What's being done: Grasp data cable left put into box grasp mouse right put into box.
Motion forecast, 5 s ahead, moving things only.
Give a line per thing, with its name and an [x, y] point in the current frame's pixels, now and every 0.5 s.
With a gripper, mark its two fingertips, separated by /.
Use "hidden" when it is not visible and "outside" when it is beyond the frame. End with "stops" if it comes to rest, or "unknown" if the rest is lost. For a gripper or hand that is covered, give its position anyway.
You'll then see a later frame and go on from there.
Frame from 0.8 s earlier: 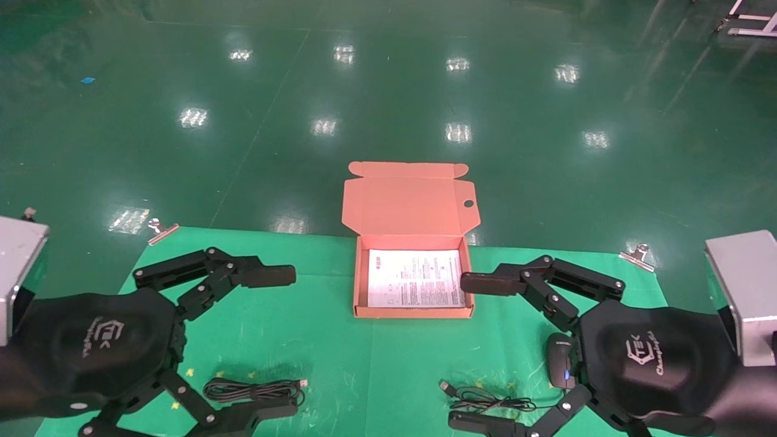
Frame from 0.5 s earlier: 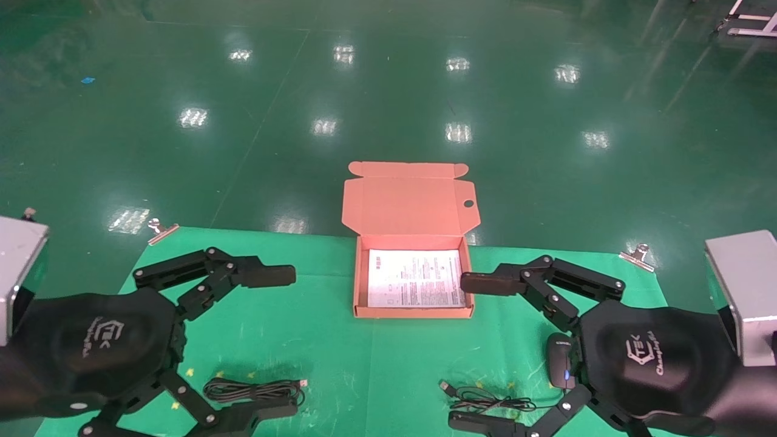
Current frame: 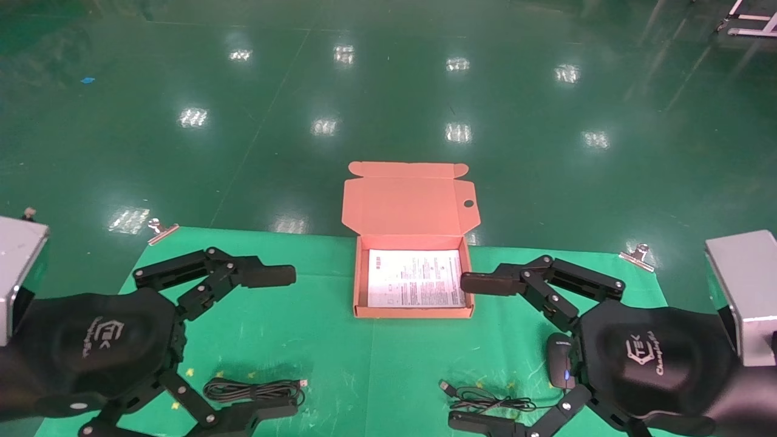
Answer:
black coiled data cable: [255, 392] [255, 392] [255, 392] [255, 392] [255, 392] [255, 392] [255, 392] [256, 390] [259, 387] [206, 300] [271, 151]
black wired mouse: [562, 361] hidden hidden [562, 361] [562, 361] [562, 361] [562, 361] [562, 361] [562, 359] [578, 311] [422, 168]
robot's left gripper: [284, 393]/[284, 287] [285, 409]/[289, 321] outside/[259, 379] [241, 431]/[255, 375] [249, 419]/[258, 370] [246, 417]/[252, 370] [248, 414]/[253, 372] [251, 407]/[254, 381] [246, 399]/[247, 390] [216, 304]/[218, 298] [260, 171]/[260, 164]
robot's right gripper: [473, 399]/[476, 297] [467, 428]/[463, 330] [511, 421]/[483, 359] [515, 425]/[490, 372] [510, 423]/[493, 373] [513, 419]/[498, 371] [511, 416]/[497, 373] [506, 407]/[498, 382] [508, 389]/[505, 381] [528, 260]/[528, 256] [442, 123]/[443, 119]

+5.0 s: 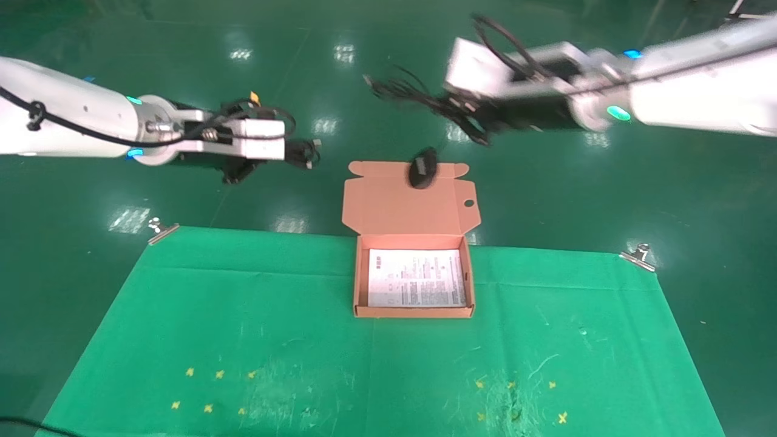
black coiled data cable: [271, 151] [285, 137] [246, 178] [203, 223] [214, 224] [275, 218] [336, 213] [374, 234] [405, 260] [416, 264] [420, 263]
black wired mouse: [422, 168] [418, 156] [408, 201] [396, 256] [387, 290] [392, 293] [396, 296] stops
robot's left gripper: [260, 171]/[260, 164] [277, 149]/[277, 142] [242, 204]/[242, 198] [192, 232]/[192, 226] [187, 235]/[187, 229] [242, 224]/[242, 218] [335, 217]/[335, 212] [387, 254]/[387, 249] [402, 275]/[403, 269] [393, 262]/[394, 249] [374, 224]/[373, 192]
robot's right gripper: [442, 123]/[443, 119] [401, 85]/[402, 80] [390, 145]/[390, 141] [376, 211]/[376, 207] [400, 246]/[401, 243] [418, 242]/[420, 237] [500, 213]/[509, 196] [546, 211]/[565, 176] [555, 215]/[576, 172] [555, 205]/[577, 161] [560, 167]/[581, 116]

